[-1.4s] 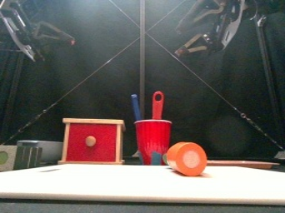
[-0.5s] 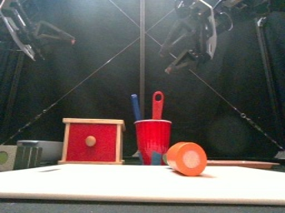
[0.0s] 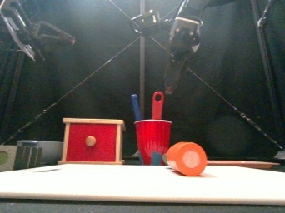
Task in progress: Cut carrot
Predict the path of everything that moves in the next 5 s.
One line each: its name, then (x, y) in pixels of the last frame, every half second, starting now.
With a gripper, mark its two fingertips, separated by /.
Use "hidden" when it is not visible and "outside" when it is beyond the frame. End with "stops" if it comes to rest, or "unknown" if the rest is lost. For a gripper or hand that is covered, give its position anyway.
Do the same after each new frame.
red plastic knife: (156, 128) (157, 128) (157, 128) (159, 120) (163, 102) (157, 80) (152, 67) (152, 61) (154, 61) (155, 58) (156, 59)
blue plastic utensil: (141, 129) (142, 128) (143, 128) (146, 128) (153, 128) stops
left gripper: (74, 42)/(57, 52) (73, 44)/(59, 53) (72, 47)/(60, 55) (72, 49)/(61, 56) (72, 50)/(61, 57) (72, 50)/(61, 57) (87, 49)/(87, 63) (107, 53)/(109, 68) (130, 58)/(129, 71) (135, 65)/(134, 71) (135, 65)/(134, 69)
right gripper: (167, 88)/(169, 92) (163, 97)/(166, 99) (159, 106)/(162, 106) (159, 102)/(163, 101) (165, 81)/(168, 82) (166, 58)/(170, 59) (171, 47)/(174, 50) (174, 43)/(177, 46) (177, 44)/(179, 47) (177, 43)/(179, 46) (179, 44)/(180, 50)

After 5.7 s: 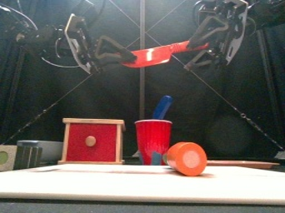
red plastic knife: (160, 55) (161, 56) (159, 60) (166, 71) (181, 91) (191, 110) (194, 123) (193, 128) (190, 134) (189, 143) (187, 153)
orange toy carrot piece: (189, 159) (189, 159) (189, 159) (189, 159) (189, 159) (189, 159) (189, 159) (189, 159) (187, 159) (181, 159) (159, 159)
left gripper: (137, 58)/(134, 61) (135, 60)/(134, 63) (135, 64)/(134, 66) (139, 75)/(136, 77) (149, 94)/(145, 97) (155, 115)/(151, 117) (157, 128)/(152, 130) (156, 133)/(151, 135) (152, 139)/(148, 141) (149, 149)/(145, 150) (145, 161)/(142, 161)
right gripper: (187, 48)/(185, 68) (186, 47)/(185, 68) (186, 54)/(185, 59) (195, 63)/(194, 67) (220, 87)/(217, 89) (239, 109)/(233, 111) (244, 123)/(238, 125) (244, 130)/(238, 131) (243, 141)/(237, 139) (242, 151)/(236, 149) (240, 160)/(234, 157)

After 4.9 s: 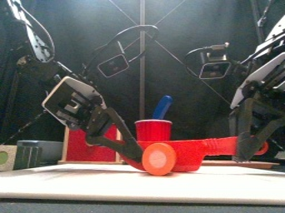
red plastic knife: (187, 153) (185, 151) (181, 143) (179, 128) (183, 111) (186, 95) (219, 98) (252, 127) (265, 142) (265, 160) (268, 169)
left gripper: (145, 161)/(142, 161) (144, 158)/(140, 158) (140, 149)/(137, 150) (137, 130)/(134, 133) (135, 106)/(133, 114) (133, 83)/(133, 94) (130, 68)/(133, 80) (129, 69)/(132, 80) (126, 70)/(131, 81) (122, 73)/(128, 83) (117, 71)/(123, 81)
right gripper: (240, 160)/(234, 157) (239, 159)/(232, 156) (234, 151)/(228, 149) (231, 136)/(226, 134) (233, 118)/(228, 117) (235, 100)/(229, 99) (265, 92)/(260, 91) (283, 104)/(282, 103) (283, 127)/(283, 125) (281, 128)/(283, 145) (257, 99)/(270, 124)

